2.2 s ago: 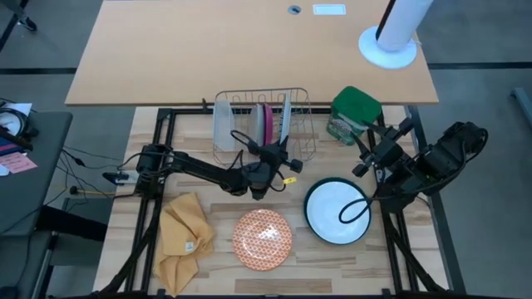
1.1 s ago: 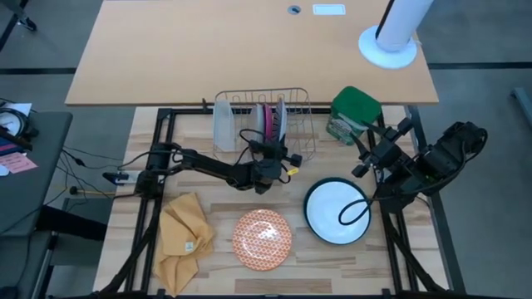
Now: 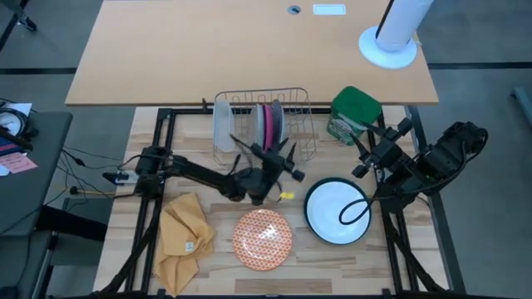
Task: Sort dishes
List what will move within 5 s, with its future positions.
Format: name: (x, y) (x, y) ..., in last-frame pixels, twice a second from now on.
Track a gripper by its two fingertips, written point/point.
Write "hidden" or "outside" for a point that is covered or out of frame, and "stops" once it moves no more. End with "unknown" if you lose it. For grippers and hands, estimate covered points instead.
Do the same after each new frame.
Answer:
robot's left gripper: (290, 139)/(296, 143) (264, 172)/(268, 180) (250, 187)/(252, 195) (245, 229)/(243, 237) (236, 231)/(234, 239) (232, 235)/(230, 244) (234, 243)/(232, 250) (233, 246)/(231, 254) (238, 251)/(237, 259) (242, 250)/(241, 258) (245, 252)/(243, 259)
robot's right gripper: (350, 133)/(360, 122) (345, 146)/(354, 135) (333, 161)/(341, 150) (308, 203)/(311, 191) (290, 229)/(291, 217) (289, 244)/(290, 236) (290, 247)/(291, 242) stops

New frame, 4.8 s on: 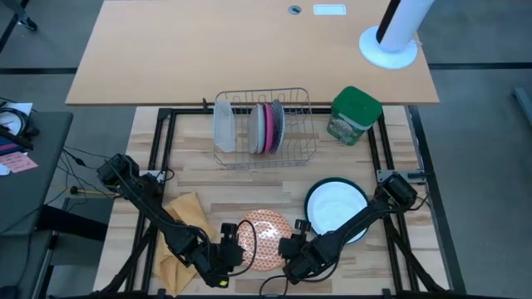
orange patterned plate: (264, 239) (265, 239) (265, 238) (266, 237) (266, 235) (267, 234) (266, 230) (266, 229) (266, 213) (263, 202) (263, 193)
robot's left gripper: (245, 252)/(243, 259) (244, 254)/(242, 261) (241, 258)/(239, 265) (245, 253)/(240, 262) (250, 246)/(244, 253) (251, 241)/(250, 242) (250, 237)/(250, 237) (249, 237)/(249, 237) (248, 221)/(248, 221) (245, 208)/(245, 208) (246, 201)/(245, 201)
robot's right gripper: (287, 246)/(288, 242) (287, 246)/(288, 242) (287, 247)/(288, 243) (288, 247)/(289, 243) (288, 247)/(289, 243) (288, 247)/(289, 243) (290, 241)/(291, 236) (311, 214)/(314, 210) (315, 203)/(317, 200) (314, 201)/(317, 198) (308, 188)/(311, 185)

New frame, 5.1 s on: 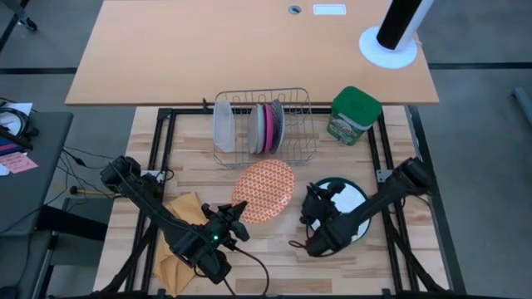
orange patterned plate: (263, 191) (260, 184) (253, 162) (267, 172) (281, 214) (267, 199) (257, 186) (255, 182) (258, 177) (264, 148) (289, 139)
robot's left gripper: (246, 200)/(246, 200) (245, 198)/(245, 198) (239, 170)/(239, 170) (248, 179)/(248, 180) (263, 215)/(263, 215) (243, 201)/(243, 201) (233, 196)/(233, 197) (231, 195)/(231, 195) (235, 190)/(235, 190) (248, 167)/(248, 168) (280, 161)/(281, 161)
robot's right gripper: (308, 185)/(310, 182) (310, 181)/(312, 178) (314, 181)/(316, 178) (316, 183)/(319, 179) (334, 165)/(337, 161) (335, 173)/(338, 169) (332, 158)/(335, 154) (332, 138)/(335, 134) (332, 163)/(334, 159) (334, 180)/(336, 175) (332, 172)/(334, 167)

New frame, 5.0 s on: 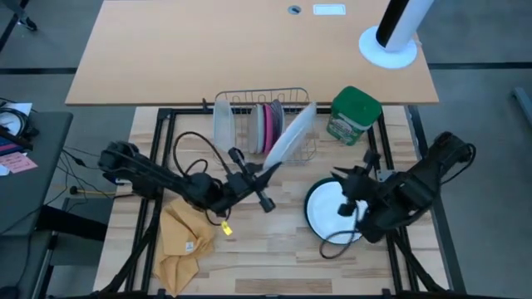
orange patterned plate: (289, 139) (281, 147) (277, 151) (276, 152) (274, 152) (270, 150) (275, 145) (284, 140) (287, 134) (291, 131) (291, 130)
robot's left gripper: (280, 161)/(281, 161) (270, 171)/(270, 172) (269, 170)/(269, 170) (267, 174)/(267, 174) (267, 174)/(267, 174) (263, 169)/(263, 169) (271, 165)/(272, 166) (278, 164)/(279, 165) (284, 156)/(284, 156) (289, 153)/(290, 154) (297, 148)/(297, 149)
robot's right gripper: (332, 172)/(334, 167) (318, 165)/(319, 162) (317, 161)/(318, 157) (317, 157)/(317, 156) (316, 156)/(316, 156) (311, 158)/(311, 158) (306, 159)/(306, 159) (327, 172)/(327, 172) (341, 183)/(341, 183) stops

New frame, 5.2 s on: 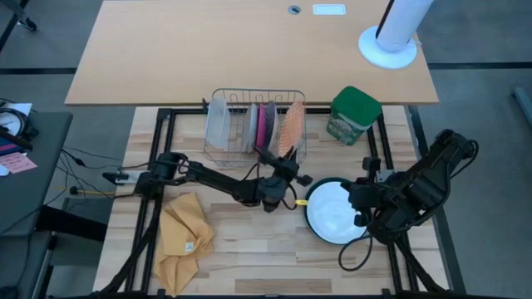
dark patterned plate: (270, 127) (270, 127) (270, 127) (270, 127) (270, 127) (270, 127) (270, 127) (269, 127) (263, 128) (259, 129) (256, 129)
orange patterned plate: (291, 130) (288, 126) (288, 123) (285, 122) (283, 124) (283, 124) (283, 124) (284, 124) (281, 123) (276, 123) (274, 124)
wire dish rack: (257, 129) (257, 129) (257, 129) (257, 129) (257, 129) (257, 129) (257, 129) (256, 129) (251, 129) (247, 130) (244, 130)
clear plastic container: (218, 123) (218, 123) (218, 123) (218, 123) (218, 123) (218, 123) (218, 123) (217, 123) (212, 123) (208, 123) (205, 123)
light gray plate: (250, 128) (250, 128) (250, 128) (250, 128) (250, 128) (250, 128) (250, 128) (249, 128) (244, 129) (239, 129) (237, 129)
pink plate: (261, 128) (261, 128) (261, 128) (261, 128) (261, 128) (261, 128) (261, 128) (260, 128) (254, 129) (249, 130) (247, 130)
robot's left gripper: (295, 146)/(295, 146) (290, 140)/(290, 140) (292, 134)/(293, 134) (288, 133)/(288, 133) (286, 135)/(287, 135) (284, 136)/(285, 136) (284, 137)/(284, 137) (285, 136)/(286, 136) (282, 134)/(283, 135) (278, 136)/(278, 136) (275, 137)/(276, 137)

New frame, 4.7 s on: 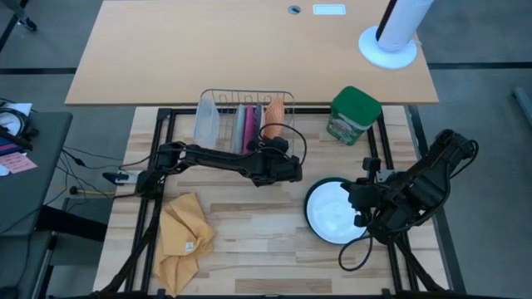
orange patterned plate: (274, 123) (274, 125) (271, 123) (271, 122) (270, 121) (267, 122) (263, 124) (259, 126) stops
robot's left gripper: (276, 136)/(276, 136) (276, 137)/(276, 138) (275, 135)/(275, 135) (274, 134)/(275, 135) (273, 133)/(274, 133) (267, 132)/(269, 133) (262, 133)/(264, 134) (259, 133)/(262, 135) (255, 132)/(262, 135) (262, 139)/(268, 144) (262, 159)/(267, 167)

